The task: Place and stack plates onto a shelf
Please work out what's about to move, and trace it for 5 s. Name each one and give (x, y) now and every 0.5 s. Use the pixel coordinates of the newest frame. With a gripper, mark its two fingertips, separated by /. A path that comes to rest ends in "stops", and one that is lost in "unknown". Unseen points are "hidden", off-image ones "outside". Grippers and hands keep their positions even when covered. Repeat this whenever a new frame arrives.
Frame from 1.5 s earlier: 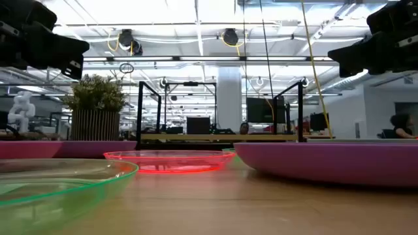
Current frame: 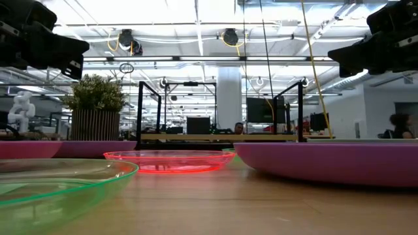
robot's left gripper: (85, 45)/(85, 45) (85, 45)/(85, 45) (85, 45)/(85, 45) (85, 45)/(85, 45) (85, 45)/(85, 45) (85, 45)/(85, 45) (85, 45)/(85, 45) (85, 45)/(85, 45) (84, 18)/(84, 18) outside outside
robot's right gripper: (332, 62)/(332, 62) (332, 62)/(332, 62) (332, 62)/(332, 62) (332, 62)/(332, 62) (328, 54)/(328, 54) (313, 16)/(313, 16) outside outside outside outside (278, 11)/(278, 12)

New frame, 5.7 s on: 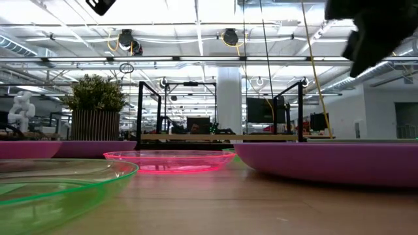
pale green opaque plate: (368, 148) (368, 148) (368, 148) (368, 148) (368, 144) (365, 128) (360, 97) (348, 70) (329, 58) (290, 52) (255, 64)
robot's left gripper: outside outside outside outside outside (133, 1)/(133, 1) outside (143, 4)/(143, 4) outside outside (159, 14)/(159, 14)
robot's right gripper: (357, 74)/(357, 74) (397, 90)/(394, 92) outside/(406, 119) outside outside (407, 111)/(407, 111) (386, 75)/(386, 75) (377, 54)/(377, 54) (354, 46)/(354, 46) (306, 46)/(306, 46) (263, 56)/(263, 56)

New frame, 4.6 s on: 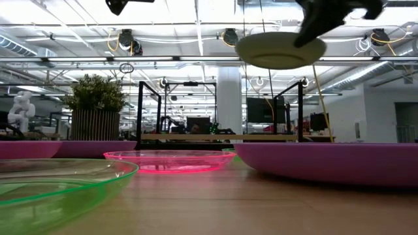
pale green opaque plate: (281, 50) (248, 68) (249, 94) (250, 120) (251, 124) (252, 126) stops
robot's left gripper: outside (160, 22)/(160, 22) (162, 33)/(162, 33) (160, 31)/(160, 31) (160, 30)/(160, 30) (160, 30)/(160, 30) (158, 27)/(158, 27) (144, 25)/(141, 21) (120, 109)/(102, 110) (112, 138)/(93, 143) (121, 156)/(103, 165)
robot's right gripper: (296, 45)/(296, 45) (259, 64)/(259, 64) (256, 102)/(256, 102) (258, 117)/(258, 117) (261, 122)/(261, 122) (261, 122)/(260, 121) (253, 89)/(251, 87) (268, 41)/(265, 44) (277, 37)/(273, 40) (281, 46)/(277, 48) (282, 48)/(278, 49)

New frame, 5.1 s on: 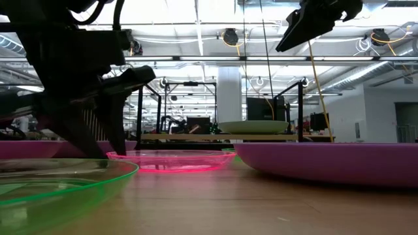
transparent pink plate: (171, 161) (169, 153) (194, 88) (196, 81) (192, 89) (190, 105) (187, 121) (182, 129) (179, 132) stops
robot's left gripper: (120, 157)/(103, 165) (113, 161)/(112, 162) (157, 86)/(157, 86) (178, 71)/(178, 71) (182, 85)/(182, 85) (183, 103)/(183, 103) (180, 122)/(180, 122) (176, 126)/(176, 126) (178, 123)/(179, 126) (186, 115)/(187, 117) (183, 79)/(185, 79)
robot's right gripper: (282, 48)/(278, 49) (282, 48)/(278, 49) (284, 50)/(280, 51) (286, 51)/(281, 52) (284, 49)/(279, 50) (283, 48)/(278, 49) (283, 48)/(279, 50) (283, 48)/(279, 50) (283, 48)/(279, 50) (282, 51)/(279, 53) (312, 97)/(304, 98)

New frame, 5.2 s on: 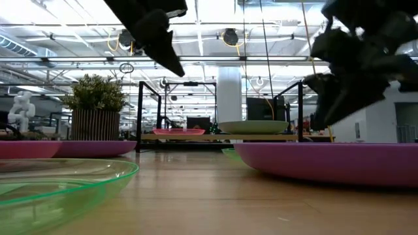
transparent green plate: (272, 157) (272, 157) (272, 157) hidden (257, 130) (246, 109) (236, 87) (236, 79) (238, 80) (236, 78) (231, 83)
robot's left gripper: (181, 75)/(181, 75) (182, 73)/(182, 73) (184, 72)/(184, 72) (184, 72)/(184, 72) (191, 54)/(189, 53) (194, 50)/(178, 57) (185, 69)/(172, 75) (193, 80)/(183, 87) (190, 81)/(186, 83) (188, 81)/(187, 81) (193, 86)/(193, 86)
robot's right gripper: (329, 119)/(318, 118) (330, 139)/(317, 134) (317, 159)/(310, 154) (306, 151)/(306, 151) (282, 120)/(282, 120) (275, 81)/(275, 81) (279, 76)/(279, 76) (281, 64)/(281, 64) (282, 66)/(282, 66) (272, 53)/(265, 52) (261, 19)/(250, 22)

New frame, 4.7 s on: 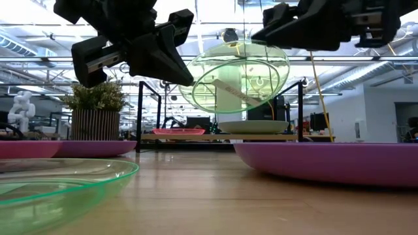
transparent green plate: (234, 77) (229, 87) (210, 101) (200, 109) (190, 117) (182, 123) (181, 126) stops
robot's left gripper: (188, 81)/(187, 81) (197, 91)/(197, 91) (193, 103)/(193, 103) (179, 112)/(179, 113) (173, 117)/(173, 117) (173, 116)/(173, 119) (176, 112)/(176, 116) (182, 79)/(182, 82) (162, 71)/(160, 72) (152, 64)/(149, 63) (141, 55)/(136, 53)
robot's right gripper: (270, 42)/(255, 42) (269, 1)/(262, 5) (290, 1)/(284, 4) (291, 6)/(285, 8) (291, 6)/(285, 8) (291, 6)/(285, 8) (290, 2)/(285, 6) (291, 11)/(282, 18) (332, 1)/(307, 27) outside outside

